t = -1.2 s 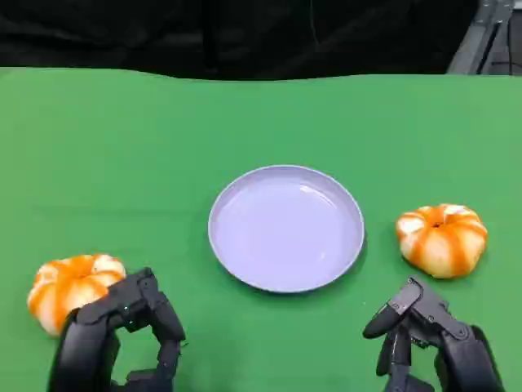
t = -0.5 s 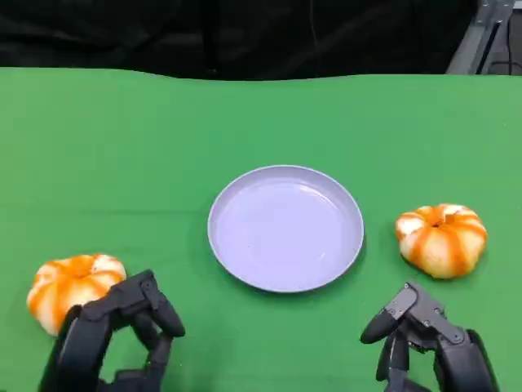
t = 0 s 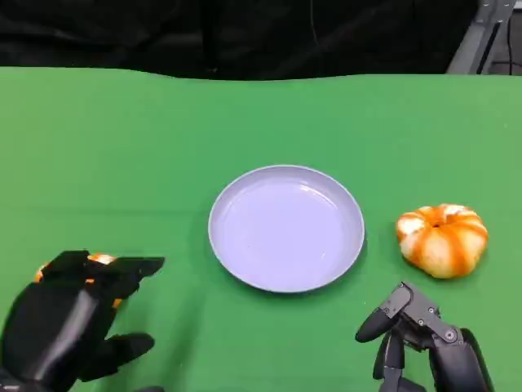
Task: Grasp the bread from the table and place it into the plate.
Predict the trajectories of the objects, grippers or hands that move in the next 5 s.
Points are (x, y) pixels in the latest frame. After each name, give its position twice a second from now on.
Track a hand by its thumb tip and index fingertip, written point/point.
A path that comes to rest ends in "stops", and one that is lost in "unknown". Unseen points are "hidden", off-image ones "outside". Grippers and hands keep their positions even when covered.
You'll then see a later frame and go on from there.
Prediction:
round orange-striped bread: (77, 293) (77, 292) (76, 289) (108, 257) (184, 205) (238, 207) (267, 229) (286, 243) stops
left robot hand: (152, 341)/(163, 261) (112, 335)/(115, 254) (91, 320)/(99, 252) (123, 288)/(136, 227) (198, 237)/(218, 186) (245, 235)/(274, 182) (265, 244)/(306, 182) (279, 248)/(323, 179) (286, 244)/(314, 165) (273, 256)/(285, 182) (220, 294)/(233, 256)
right robot hand: (394, 335)/(357, 338) (391, 338)/(353, 340) (391, 340)/(353, 342) (390, 339)/(353, 342) (389, 340)/(352, 342) (388, 341)/(350, 344) (385, 342)/(347, 345) (383, 343)/(345, 346) (384, 343)/(346, 346) (387, 342)/(350, 344) (390, 342)/(353, 344)

